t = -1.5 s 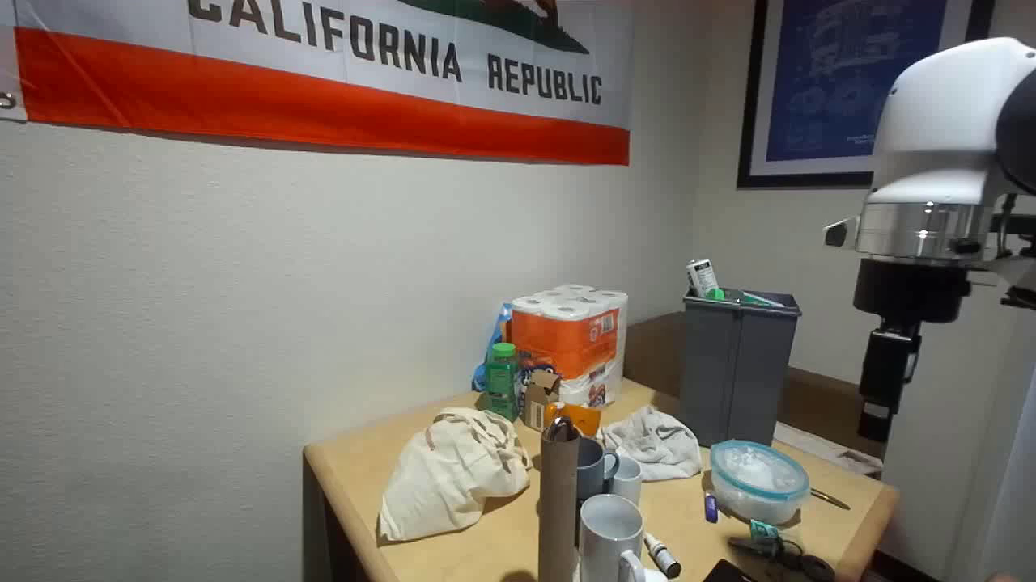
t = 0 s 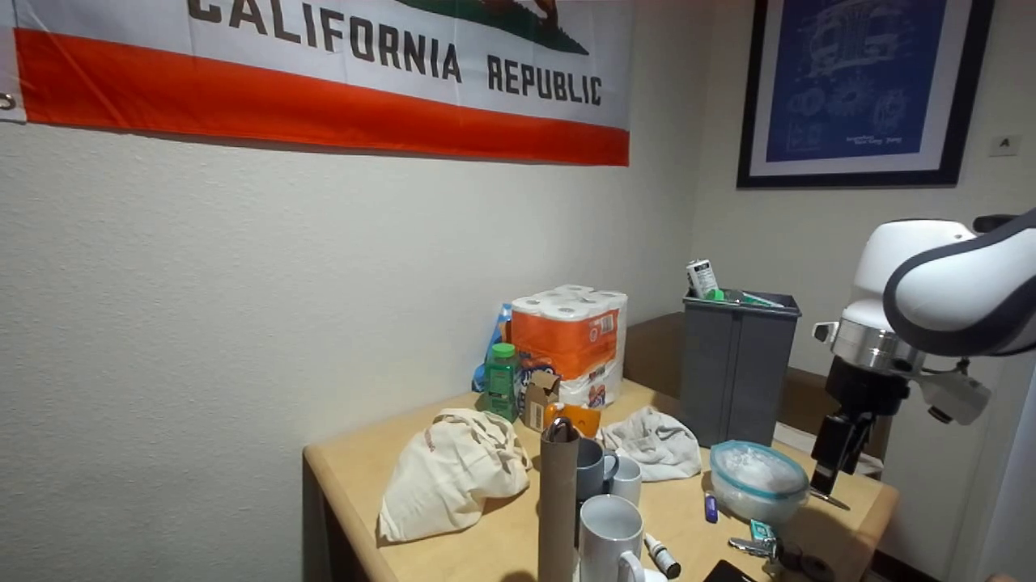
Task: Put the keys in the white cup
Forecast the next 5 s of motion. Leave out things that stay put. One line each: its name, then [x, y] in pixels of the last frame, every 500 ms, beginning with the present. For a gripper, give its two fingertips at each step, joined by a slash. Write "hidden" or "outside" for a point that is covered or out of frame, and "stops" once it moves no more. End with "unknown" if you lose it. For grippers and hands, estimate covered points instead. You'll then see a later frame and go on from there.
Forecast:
keys on black ring: [785, 555] [785, 555] [785, 555] [785, 555] [785, 555] [784, 557] [780, 556] [774, 554] [755, 529] [721, 498] [690, 472]
gripper: [841, 469]/[821, 488] [841, 478]/[819, 497] [836, 509]/[815, 529] [831, 528]/[810, 550] [804, 539]/[783, 562] [796, 556]/[785, 569] [787, 560]/[786, 561] [780, 565]/[780, 565] [750, 514]/[750, 514] [712, 475]/[712, 475] [679, 433]/[679, 433]

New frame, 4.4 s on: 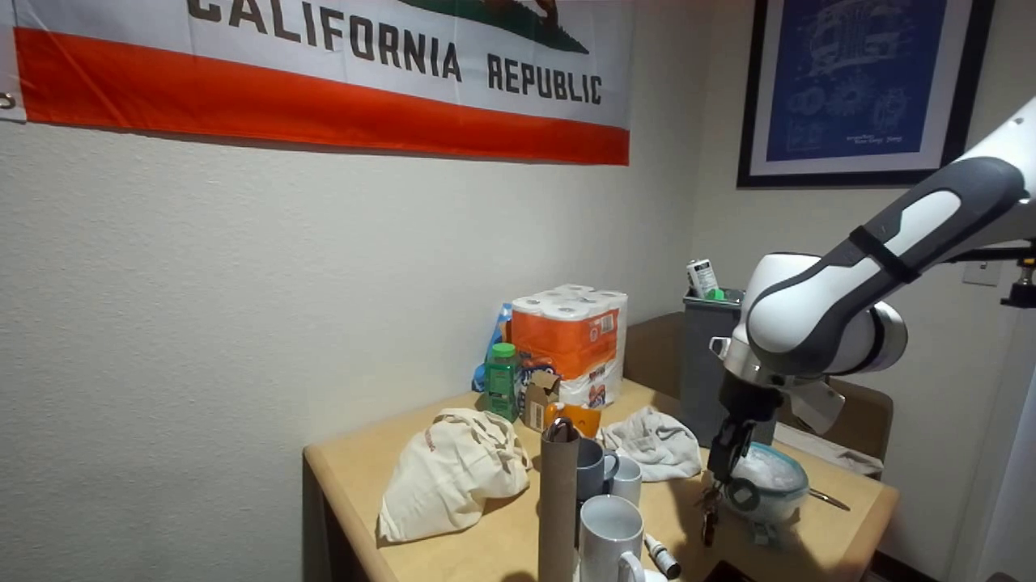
keys on black ring: [727, 503] [696, 477] [665, 451] [650, 450] [644, 456] [638, 489] [632, 504] [626, 518] [621, 523] [617, 527] hidden
gripper: [719, 481]/[719, 481] [685, 440]/[685, 440] [656, 416]/[656, 416] [639, 413]/[639, 413] [629, 428]/[629, 428] [626, 464]/[626, 464] [626, 487]/[626, 487] [613, 491]/[613, 491] [603, 497]/[603, 497] [603, 503]/[601, 506] [613, 489]/[602, 510]

